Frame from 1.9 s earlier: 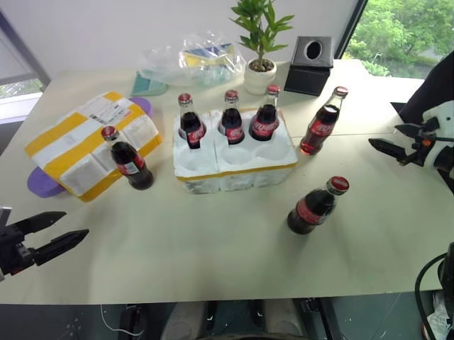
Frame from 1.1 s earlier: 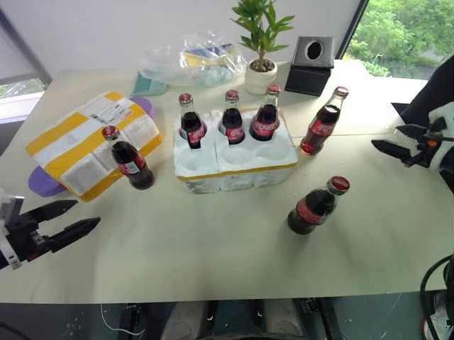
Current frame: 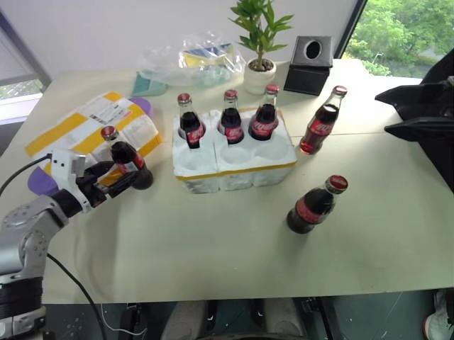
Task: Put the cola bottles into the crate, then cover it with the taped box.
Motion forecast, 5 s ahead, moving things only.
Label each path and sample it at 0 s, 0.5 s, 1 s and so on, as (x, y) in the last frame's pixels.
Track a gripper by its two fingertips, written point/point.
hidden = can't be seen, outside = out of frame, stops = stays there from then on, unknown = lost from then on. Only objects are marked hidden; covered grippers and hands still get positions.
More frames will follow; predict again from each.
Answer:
glass cola bottle: (130, 160) (131, 157) (127, 149) (162, 125) (193, 124) (195, 134) (197, 143) (200, 147) stops
glass cola bottle: (314, 208) (317, 208) (320, 208) (320, 207) (319, 207) (318, 206) (317, 205) (319, 205) (320, 205) (317, 199) (287, 176)
white foam box with yellow tape: (93, 146) (97, 144) (99, 141) (97, 141) (96, 141) (96, 142) stops
left gripper: (117, 161)/(140, 171) (126, 157)/(149, 166) (129, 151)/(150, 160) (168, 130)/(182, 143) (196, 128)/(203, 147) (191, 136)/(193, 162) (186, 145)/(182, 178) (188, 151)/(181, 187) (194, 149)/(187, 185) (197, 148)/(191, 185) (194, 145)/(190, 183)
right gripper: (375, 98)/(384, 128) (362, 107)/(376, 142) (353, 113)/(368, 149) (351, 116)/(359, 150) (358, 129)/(359, 161) (371, 158)/(363, 185) (384, 187)/(367, 210) (363, 205)/(342, 225) (333, 200)/(312, 221) (317, 191)/(294, 206) (287, 168)/(268, 186)

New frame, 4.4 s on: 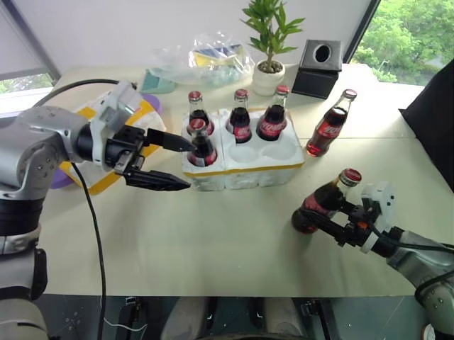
glass cola bottle: (201, 147) (200, 147) (198, 147) (198, 147) (198, 147) (194, 147) stops
glass cola bottle: (323, 203) (293, 181) (262, 158) (239, 141) (241, 143) (237, 142) stops
glass cola bottle: (329, 126) (328, 126) (327, 125) (327, 125) (326, 125) (321, 123) (313, 121) (301, 113) (291, 112) (283, 124) (276, 136)
white foam box with yellow tape: (101, 141) (100, 141) (98, 142) (98, 142) (98, 142) (95, 144) stops
left gripper: (197, 148)/(191, 186) (194, 146)/(190, 183) (192, 143)/(189, 181) (189, 142)/(188, 179) (189, 143)/(188, 179) (191, 138)/(190, 176) (191, 135)/(190, 174) (192, 136)/(191, 174) (182, 138)/(184, 175) (135, 148)/(147, 182) (89, 158)/(111, 190)
right gripper: (323, 195)/(299, 210) (293, 173)/(273, 190) (262, 150)/(247, 170) (259, 129)/(245, 150) (329, 123)/(306, 135) (335, 121)/(314, 128) (320, 113)/(303, 123) (303, 103)/(290, 116) (295, 100)/(285, 116) (311, 108)/(306, 132) (328, 115)/(326, 147)

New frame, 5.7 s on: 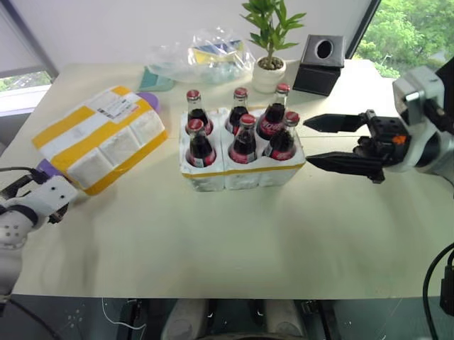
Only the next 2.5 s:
white foam box with yellow tape: (100, 140) (101, 133) (132, 97) (206, 14) (236, 101) (242, 120)
left gripper: (45, 169)/(73, 199) (58, 160)/(76, 181) (77, 123)/(89, 141) (113, 37)/(121, 57) (162, 99)/(162, 115) (144, 114)/(148, 147)
right gripper: (302, 123)/(305, 158) (308, 128)/(312, 163) (324, 132)/(324, 165) (351, 137)/(345, 164) (357, 135)/(348, 160) (355, 132)/(345, 157)

